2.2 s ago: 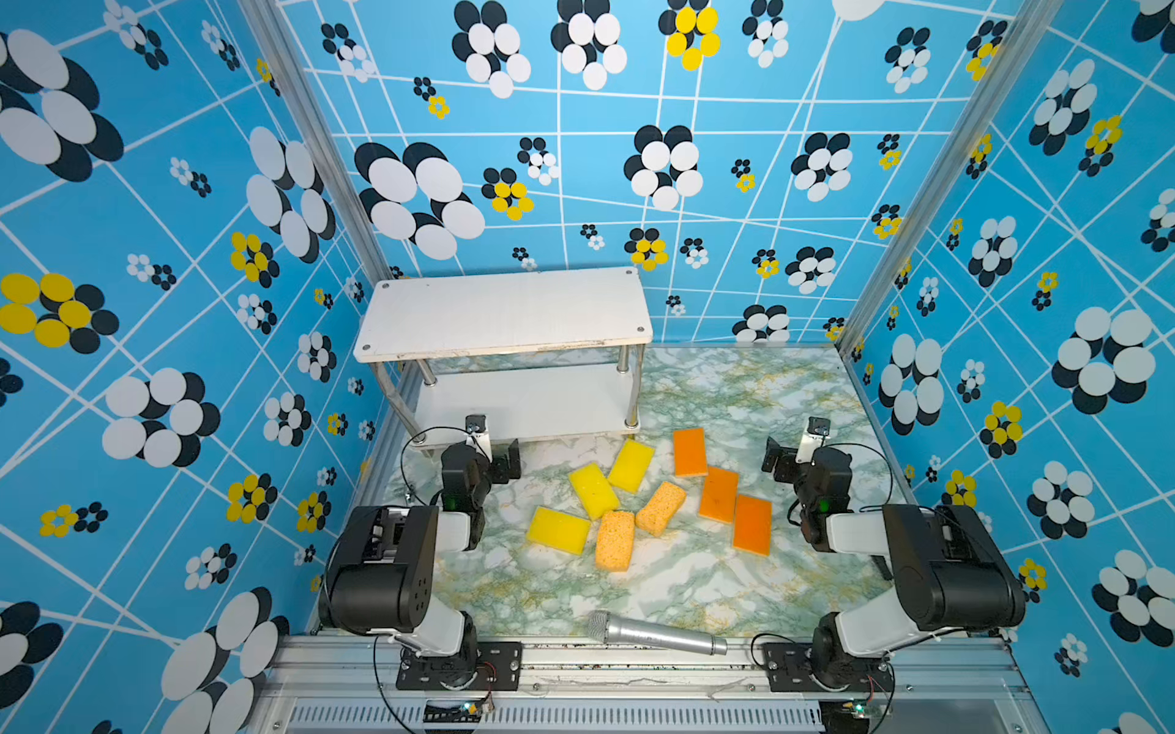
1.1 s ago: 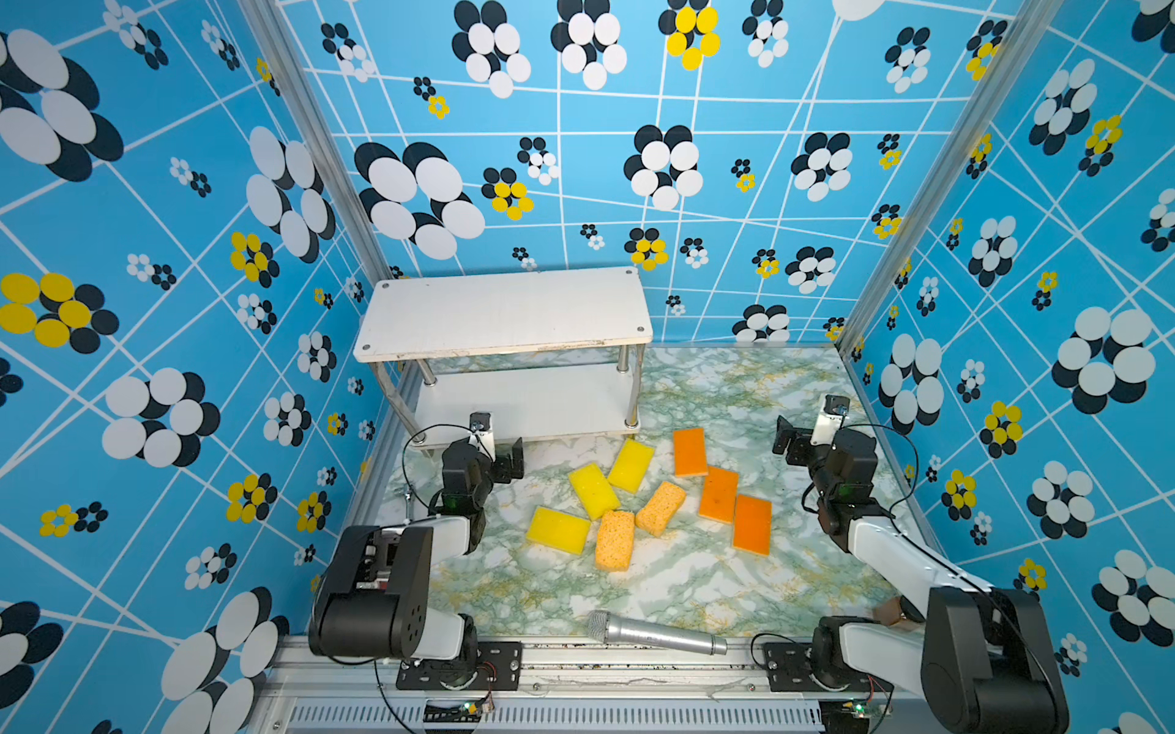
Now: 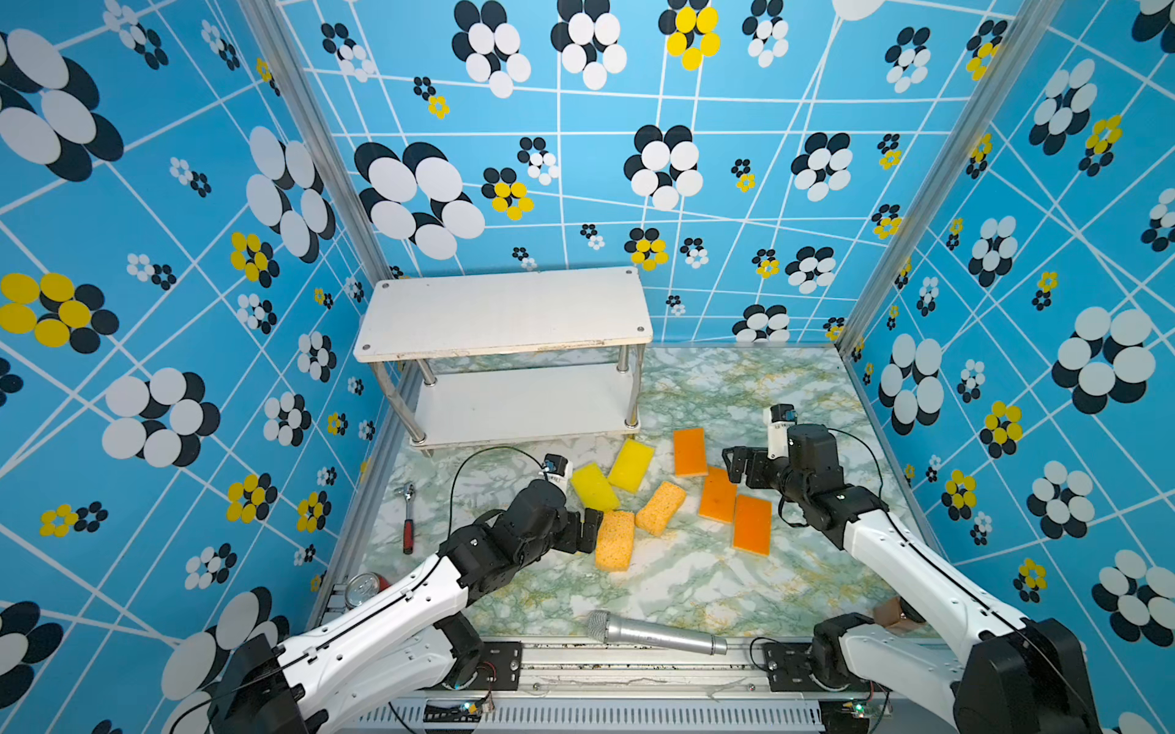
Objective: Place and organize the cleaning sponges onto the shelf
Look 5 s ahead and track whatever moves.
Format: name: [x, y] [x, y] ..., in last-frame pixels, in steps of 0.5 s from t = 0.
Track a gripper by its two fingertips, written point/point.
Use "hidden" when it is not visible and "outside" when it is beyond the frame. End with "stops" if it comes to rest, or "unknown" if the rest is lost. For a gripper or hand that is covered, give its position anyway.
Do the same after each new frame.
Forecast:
light orange porous sponge: [615, 539] hidden hidden hidden hidden hidden hidden hidden hidden [589, 428] [590, 415]
robot's left gripper: [557, 506]/[602, 516] [604, 543]/[650, 566] [586, 547]/[633, 565] [588, 552]/[634, 570] [594, 551]/[639, 571] [594, 553]/[629, 567] [592, 555]/[627, 569] [582, 551]/[610, 563] [584, 529]/[613, 540] [564, 473]/[594, 476] [579, 435]/[607, 435]

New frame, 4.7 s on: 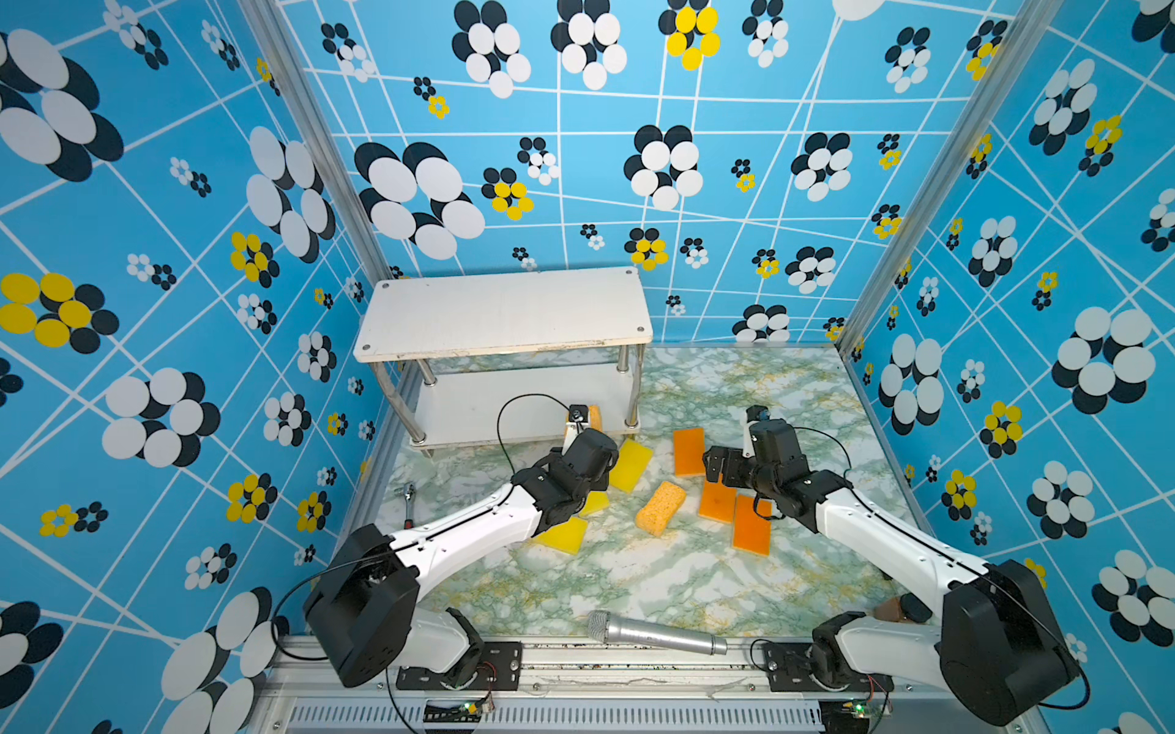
light orange porous sponge: [589, 428] [591, 407] stops
robot's left gripper: [571, 453]/[600, 455] [580, 431]/[607, 431] [590, 420]/[617, 420] [590, 420]/[616, 421] [588, 421]/[614, 421] [587, 424]/[612, 424] [586, 422]/[611, 422] stops

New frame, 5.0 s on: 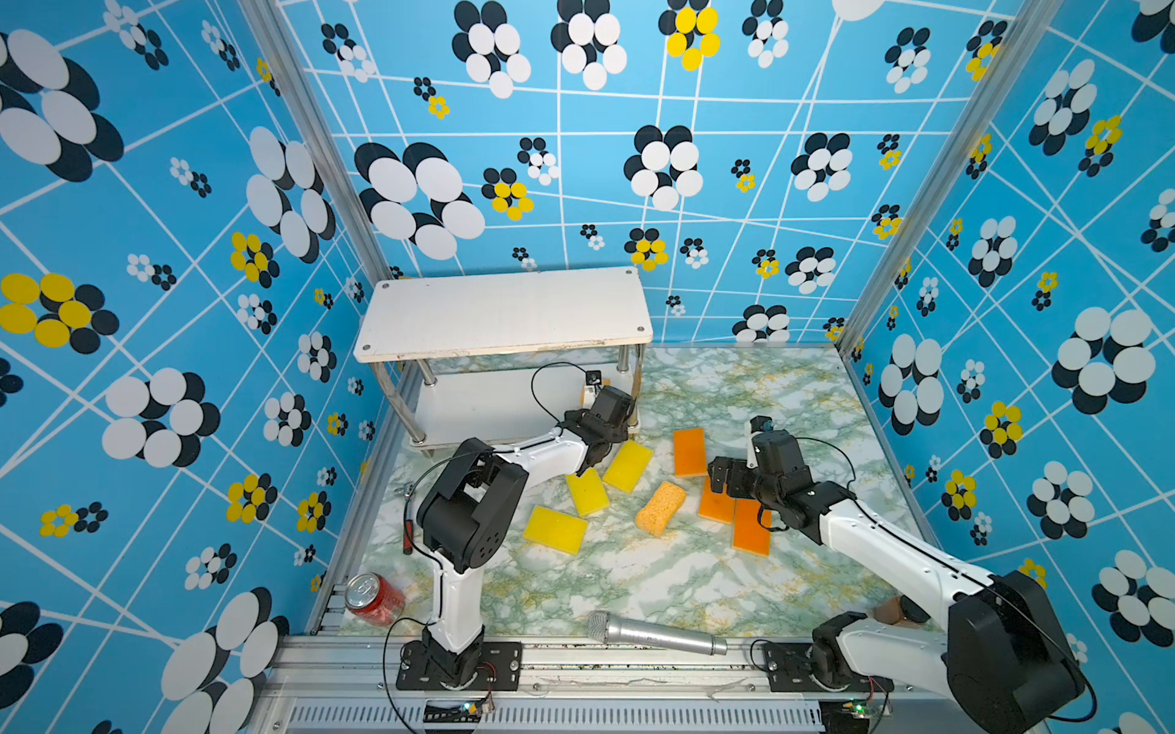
robot's left gripper: [579, 417]/[615, 416] [572, 424]/[614, 423] [590, 436]/[633, 447] [609, 476]/[646, 497] [638, 497]/[674, 528] [637, 502]/[674, 533] [641, 505]/[678, 536] [641, 503]/[679, 533] [635, 502]/[673, 529] stops

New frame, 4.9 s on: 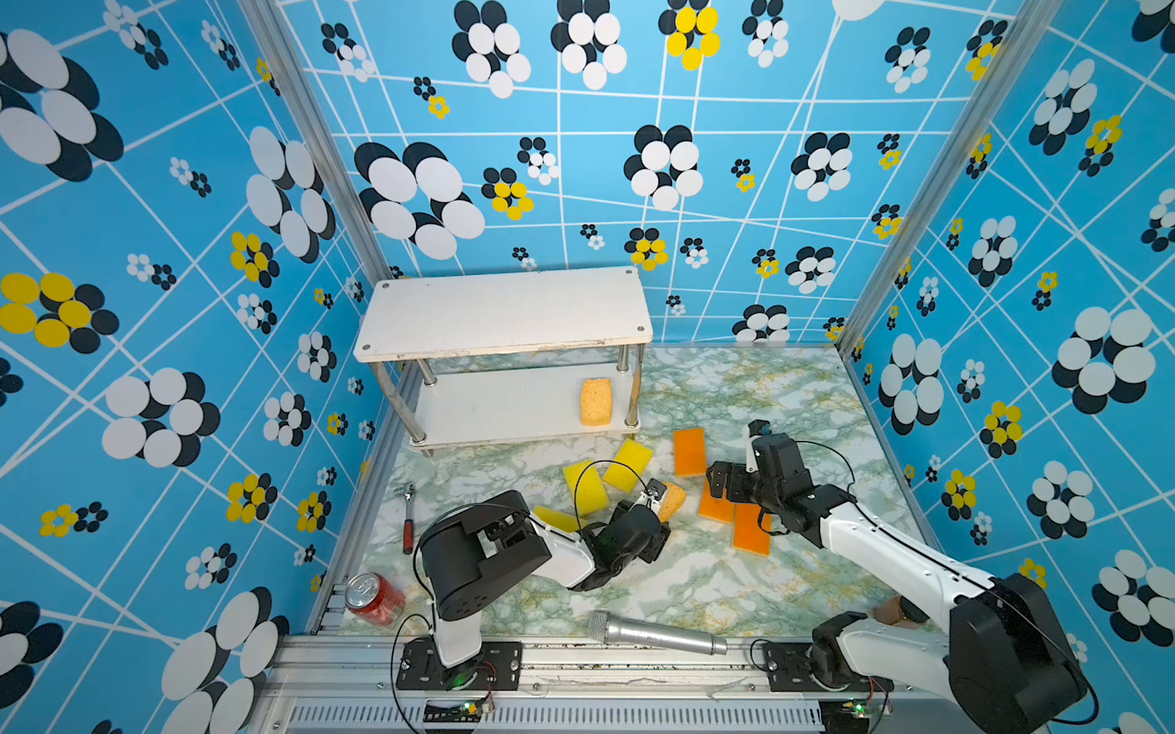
light orange porous sponge: [663, 508] [664, 503] [655, 493] [606, 461] [580, 444] [560, 430] [560, 418] [563, 410] stops
robot's left gripper: [641, 508]/[667, 525] [643, 510]/[664, 525] [642, 498]/[663, 511] [593, 471]/[616, 480] [543, 462]/[567, 464] [542, 449]/[565, 450] [544, 430]/[566, 430] [554, 421]/[575, 421] stops

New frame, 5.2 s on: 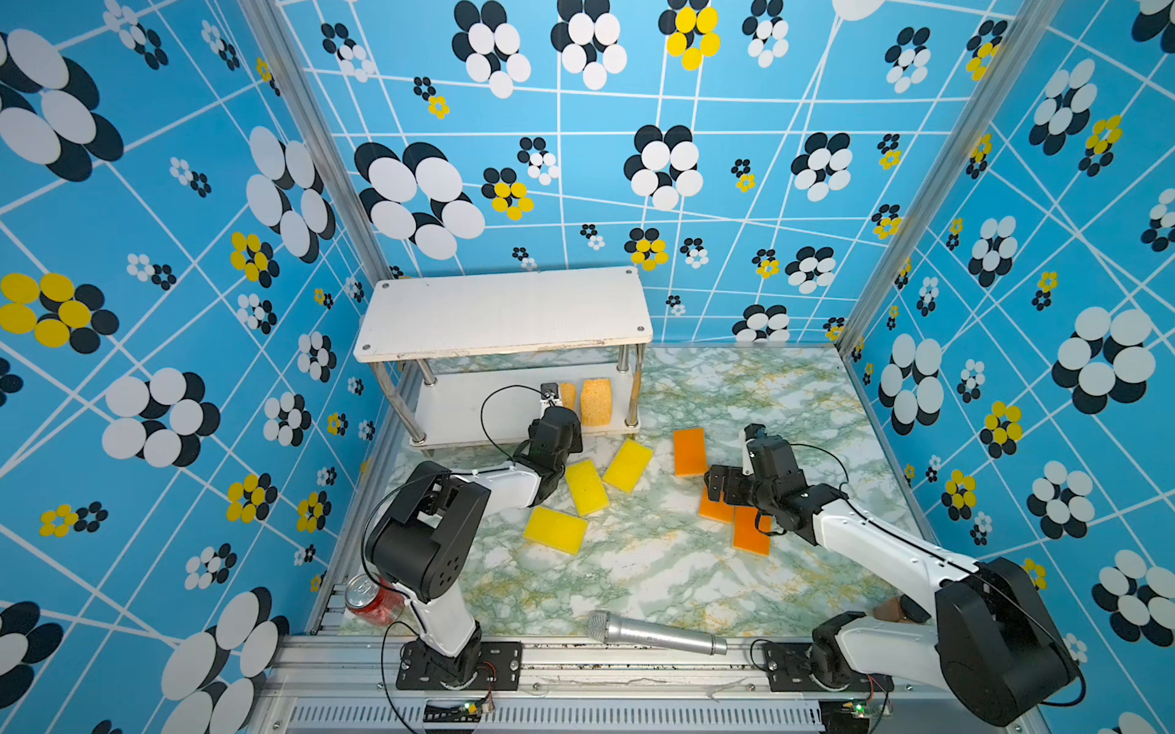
robot's left gripper: [551, 419]/[571, 417] [549, 417]/[569, 415] [548, 415]/[570, 414] [548, 421]/[570, 419] [546, 421]/[572, 419] [543, 421]/[574, 419] [537, 423]/[578, 419] [533, 425]/[576, 422] [528, 418]/[573, 415] [520, 449]/[564, 443] [547, 452]/[587, 446]

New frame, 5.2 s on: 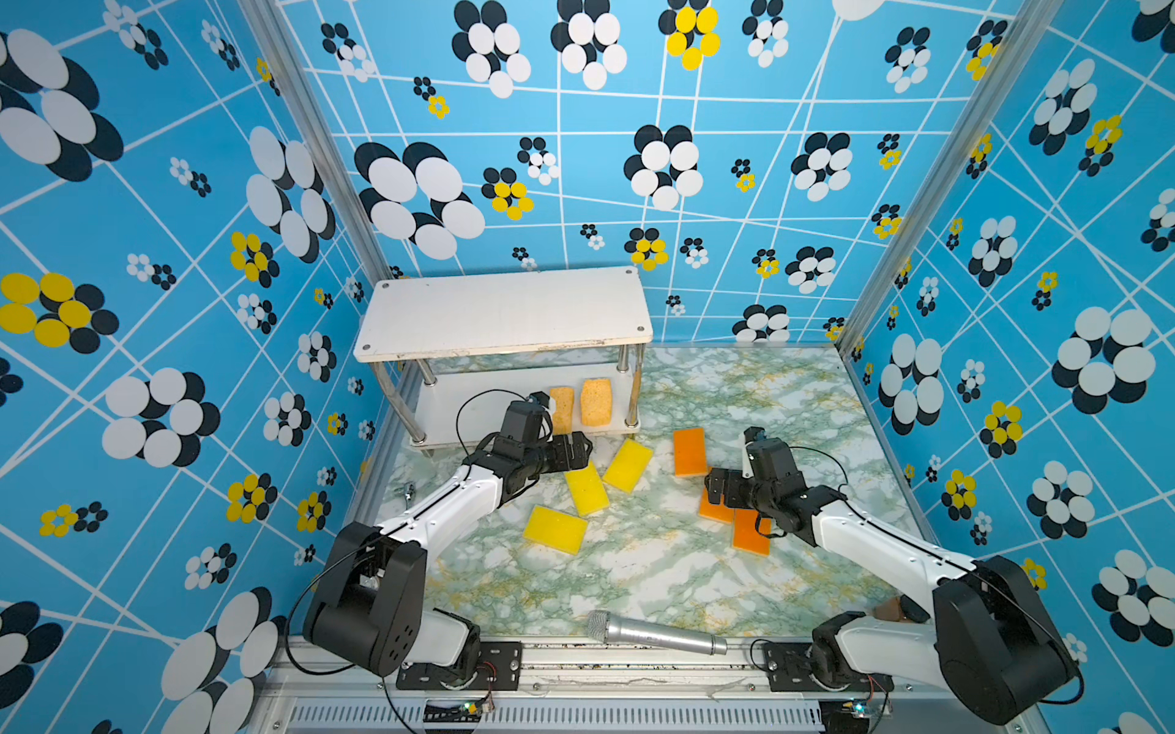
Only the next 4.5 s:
robot's left gripper: [552, 451]/[591, 446] [558, 439]/[596, 436] [561, 436]/[598, 434] [563, 436]/[600, 434] [566, 429]/[603, 428] [566, 427]/[602, 425] [549, 451]/[589, 448] [525, 495]/[568, 483] [526, 527]/[571, 514] [535, 546]/[579, 532]
robot's right gripper: [706, 480]/[748, 484] [706, 480]/[748, 484] [706, 480]/[748, 484] [706, 480]/[749, 484] [706, 480]/[749, 484] [707, 480]/[749, 484] [691, 459]/[730, 463] [639, 483]/[678, 469] [606, 523]/[642, 495] [607, 519]/[644, 490]

